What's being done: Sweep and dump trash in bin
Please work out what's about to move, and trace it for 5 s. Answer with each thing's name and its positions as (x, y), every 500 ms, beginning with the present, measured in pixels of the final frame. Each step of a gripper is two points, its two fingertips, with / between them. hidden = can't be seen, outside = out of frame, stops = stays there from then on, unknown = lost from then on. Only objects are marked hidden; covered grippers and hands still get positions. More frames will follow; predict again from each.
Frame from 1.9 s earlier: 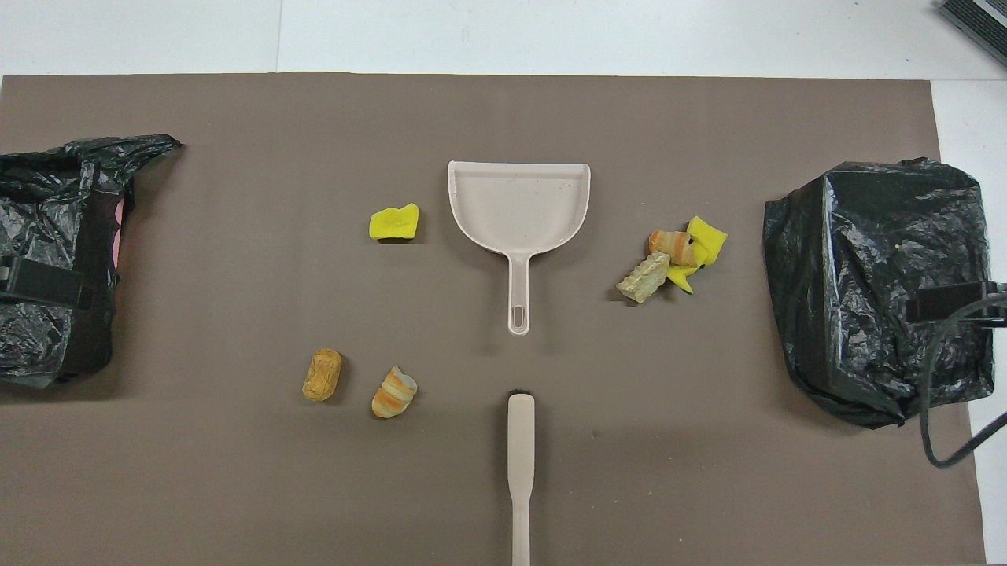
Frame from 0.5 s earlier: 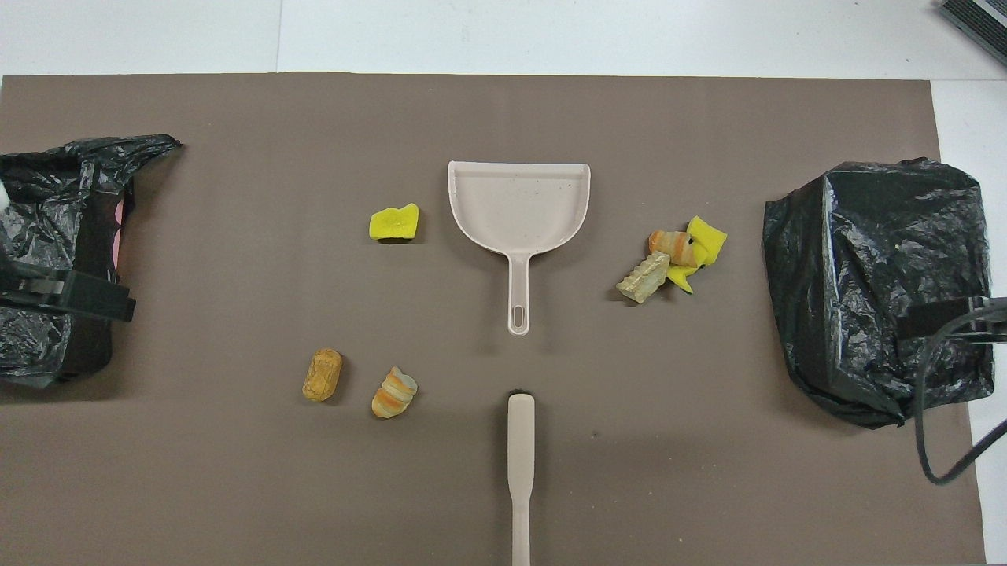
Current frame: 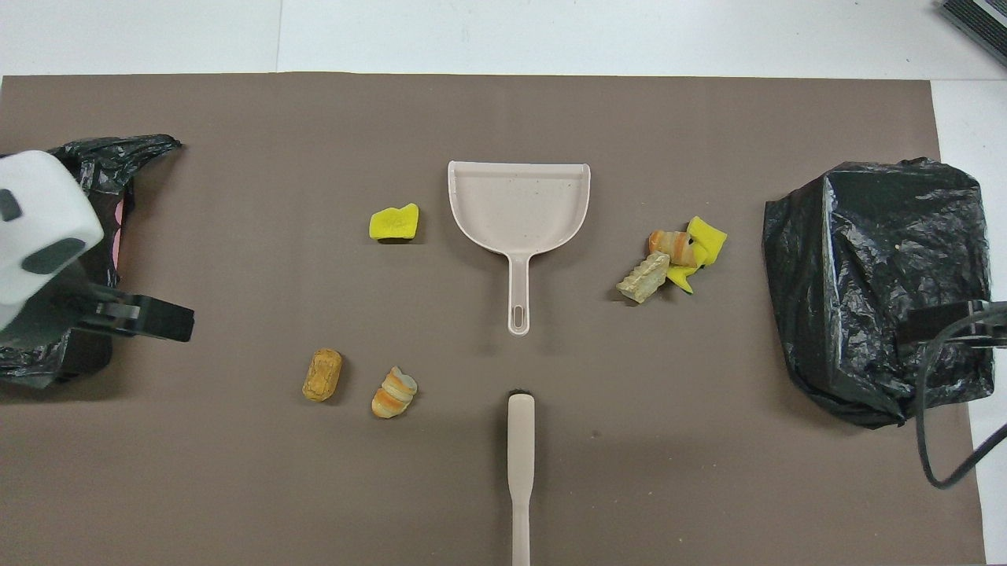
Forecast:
beige hand brush: (521, 483) (521, 483) (521, 483) (521, 483) (520, 483) (516, 480) (483, 453) (395, 389) (370, 388) (292, 425) (304, 422)
robot's left gripper: (307, 375)/(222, 361) (457, 433)/(384, 423) (534, 495)/(470, 482) (545, 532)/(485, 514) (539, 551)/(480, 533) (520, 540)/(501, 535) (484, 507)/(467, 505) (378, 426)/(360, 429) (309, 430)/(291, 437) (315, 464)/(298, 475) (374, 472)/(361, 487)
robot's right gripper: (998, 340)/(907, 337) (977, 348)/(889, 344) (958, 328)/(872, 324) (949, 315)/(865, 311) (949, 314)/(865, 310) (949, 314)/(865, 310) (944, 314)/(860, 309) (845, 279)/(764, 273) (658, 239)/(593, 230) (565, 264)/(506, 257) (554, 289)/(498, 285)

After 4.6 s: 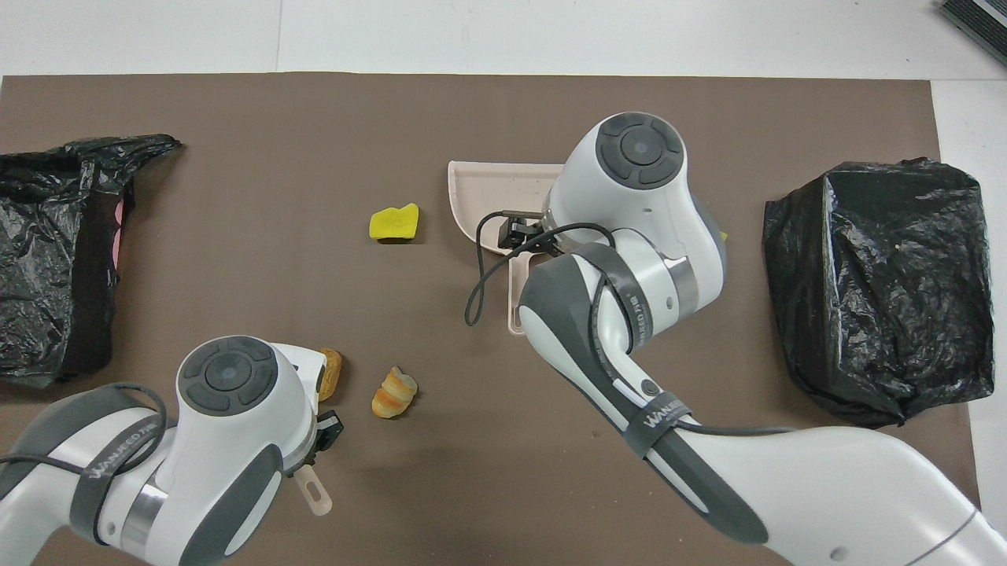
beige dustpan: (519, 220) (519, 220) (519, 220) (525, 217) (541, 190) (570, 245) (563, 311) (546, 323) (538, 328) stops
beige hand brush: (277, 432) (311, 419) (345, 406) (334, 347) (331, 357) (398, 453) (370, 384) (382, 346) (417, 350) (466, 368) (488, 373)
brown nugget: (324, 374) (333, 358) (341, 342) (359, 312) (355, 304) (354, 303) (354, 303) (374, 290) (435, 267) (457, 254) (460, 253)
orange striped croissant piece: (393, 393) (393, 393) (393, 393) (393, 393) (393, 393) hidden (392, 355) (408, 346) (445, 347) hidden hidden
robot's left gripper: (328, 472)/(312, 484) (381, 461)/(370, 476) (388, 379)/(378, 393) (381, 373)/(370, 387) (434, 449)/(423, 465) (463, 455)/(456, 473) (425, 385)/(418, 401) (415, 374)/(402, 384) (434, 392)/(418, 394) (468, 413)/(451, 411) (491, 397)/(473, 395)
robot's right gripper: (559, 272)/(501, 266) (551, 292)/(494, 288) (532, 296)/(504, 294) (569, 269)/(549, 271) (665, 272)/(648, 285) (679, 302)/(673, 321) (656, 329)/(651, 348) (637, 342)/(631, 362) (629, 350)/(623, 369) stops

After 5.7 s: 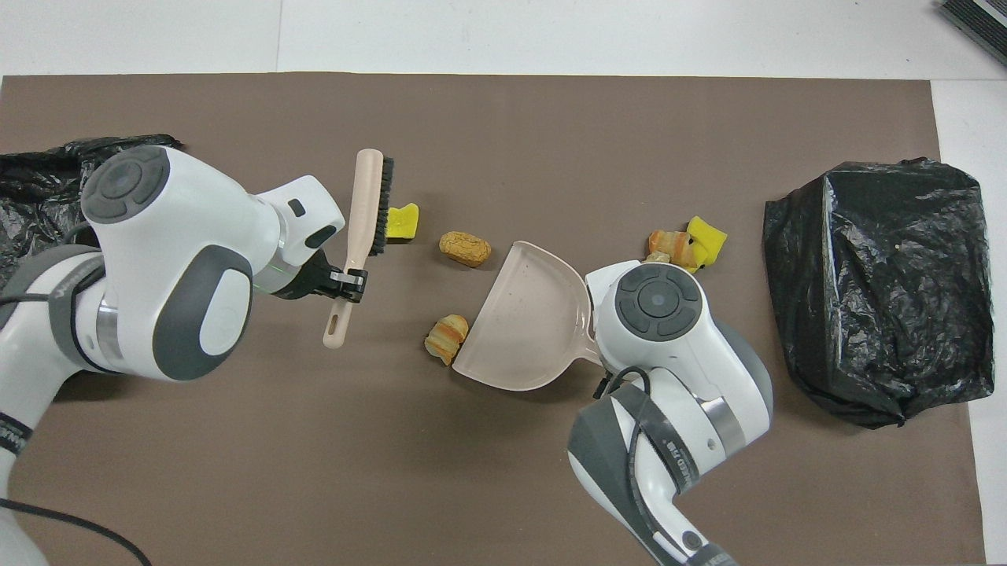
beige dustpan: (535, 324) (529, 324) (529, 324) (529, 324) (529, 324) (529, 324) (529, 324) (528, 323) (528, 312) (561, 265) (680, 222)
beige hand brush: (359, 241) (326, 223) (388, 290) (438, 339) (455, 344) (450, 350) (440, 393) (455, 394) (401, 420) (449, 480) (480, 508)
yellow and green sponge piece: (393, 223) (393, 223) (458, 269) (506, 303) (517, 303) (511, 291) (511, 291) (511, 290) (511, 279) (544, 228) (661, 185)
brown nugget: (464, 248) (464, 248) (501, 286) (529, 318) (537, 331) (535, 329) (535, 329) (535, 328) (534, 317) (565, 273) (681, 233)
orange striped croissant piece: (447, 338) (439, 330) (448, 334) (453, 336) hidden (469, 358) (474, 360) (498, 365) (494, 353) (517, 305) (626, 264)
robot's left gripper: (338, 281)/(322, 279) (305, 285)/(291, 277) (361, 333)/(349, 324) (434, 390)/(421, 379) (442, 382)/(426, 375) (424, 392)/(406, 392) (460, 443)/(442, 444) (469, 432)/(451, 434) (417, 468)/(398, 472) (471, 534)/(452, 537) outside
robot's right gripper: (618, 358)/(608, 376) (614, 361)/(603, 378) (614, 361)/(603, 378) (614, 361)/(603, 378) (614, 361)/(603, 378) (614, 361)/(603, 378) (614, 361)/(603, 378) (614, 361)/(603, 378) (610, 352)/(599, 369) (652, 313)/(637, 330) (805, 277)/(788, 295)

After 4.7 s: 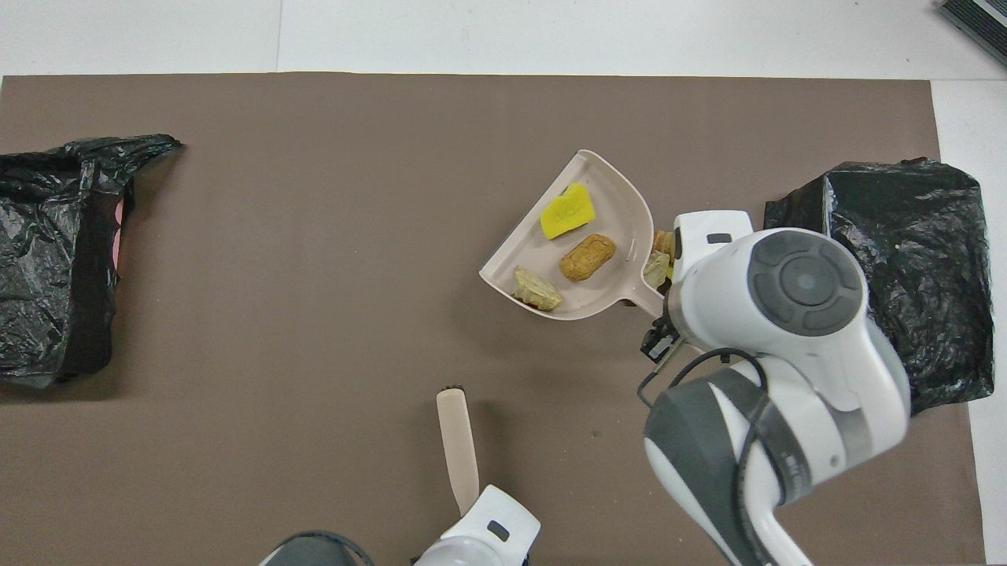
beige dustpan: (584, 248) (730, 208) (828, 231) (925, 255) (957, 274) (996, 289) (995, 288) (1000, 313) (984, 348) (921, 310) (851, 282)
beige hand brush: (469, 494) (486, 515) stops
yellow and green sponge piece: (566, 211) (710, 172) (805, 198) (899, 226) (936, 252) (966, 270) (931, 264) (914, 267) (903, 269) hidden hidden
brown nugget: (587, 258) (730, 221) (831, 243) (931, 266) (975, 285) (984, 306) (922, 305) (913, 305) (913, 305) hidden (913, 305)
orange striped croissant piece: (537, 289) (672, 251) (776, 277) (879, 305) (928, 330) (953, 349) (910, 362) stops
robot's left gripper: (491, 554)/(473, 557) outside outside outside (509, 499)/(445, 498) (417, 346)/(345, 342) (276, 302)/(186, 295) (197, 292)/(103, 288) (132, 287)/(39, 279) (106, 291)/(10, 278) (102, 287)/(5, 273)
robot's right gripper: (696, 302)/(680, 320) (853, 276)/(836, 294) (1005, 293)/(991, 312) outside outside outside outside outside outside outside (880, 328)/(858, 346)

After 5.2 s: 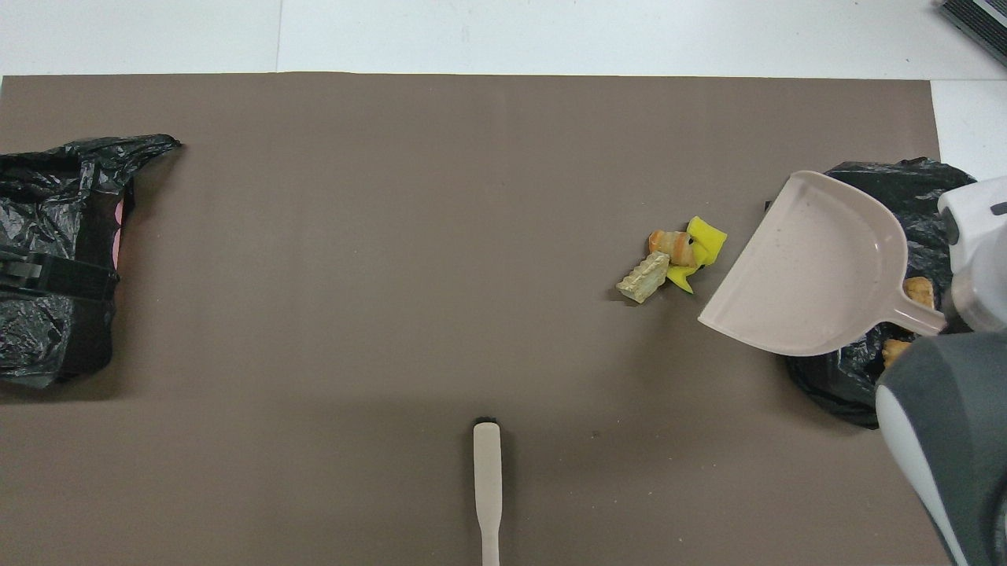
beige dustpan: (824, 274) (667, 237) (557, 210) (495, 210) (482, 216) stops
robot's left gripper: (102, 287)/(5, 273) (106, 293)/(11, 279) (120, 267)/(27, 255) (116, 274)/(23, 262) (113, 275)/(21, 263) (113, 274)/(20, 262) (114, 259)/(21, 247) (208, 229)/(124, 215) (368, 221)/(293, 215) (479, 252)/(413, 249) (516, 281)/(454, 278)
robot's right gripper: (811, 330)/(787, 343) (633, 304)/(609, 307) (520, 292)/(499, 293) (496, 295)/(476, 296) (498, 297)/(479, 298) (509, 294)/(465, 295) (577, 255)/(515, 250) (612, 340)/(538, 343) (560, 466)/(490, 467) (521, 534)/(457, 531) (520, 564)/(459, 561)

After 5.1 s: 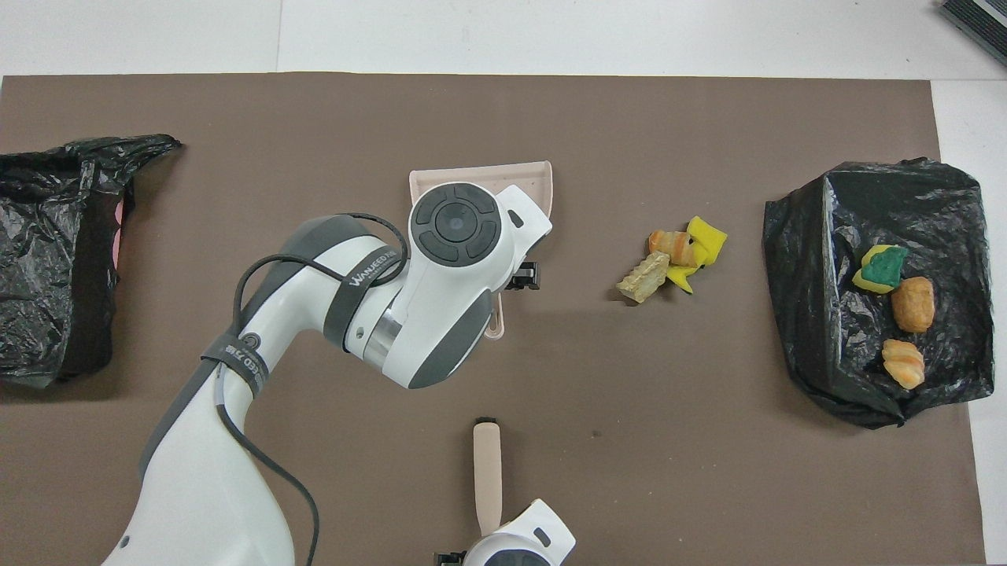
beige dustpan: (483, 222) (483, 222) (483, 222) (485, 205) (482, 229) (494, 276) (505, 290) (507, 298) (507, 304) stops
beige hand brush: (488, 508) (488, 508) (489, 508) (568, 484) (668, 423) (757, 320) (751, 301) (724, 307) (665, 326) (597, 347) (563, 355)
pale bread chunk: (644, 278) (644, 278) (644, 278) (644, 278) (644, 278) (644, 278) (635, 280) (621, 282) (577, 285) (523, 301) (499, 319)
orange striped croissant piece: (673, 247) (673, 247) (673, 247) (673, 247) (673, 247) (673, 247) (666, 249) (654, 253) (611, 253) (568, 250) (554, 248)
crumpled yellow scrap: (695, 253) (695, 253) (695, 253) (695, 253) (695, 253) (695, 253) (686, 257) (671, 263) (620, 271) (548, 285) (507, 296)
robot's left gripper: (519, 288)/(459, 286) (516, 292)/(464, 292) (487, 286)/(468, 284) (462, 276)/(444, 267) (419, 287)/(409, 270) (418, 312)/(412, 294) (437, 329)/(431, 310) (432, 334)/(427, 316) stops
robot's right gripper: (520, 563)/(459, 561) outside outside (583, 545)/(564, 544) (732, 440)/(712, 442) (780, 351)/(762, 356) (783, 318)/(766, 323) (746, 337)/(729, 340) (671, 367)/(655, 370) (582, 397)/(568, 398) (600, 379)/(584, 382)

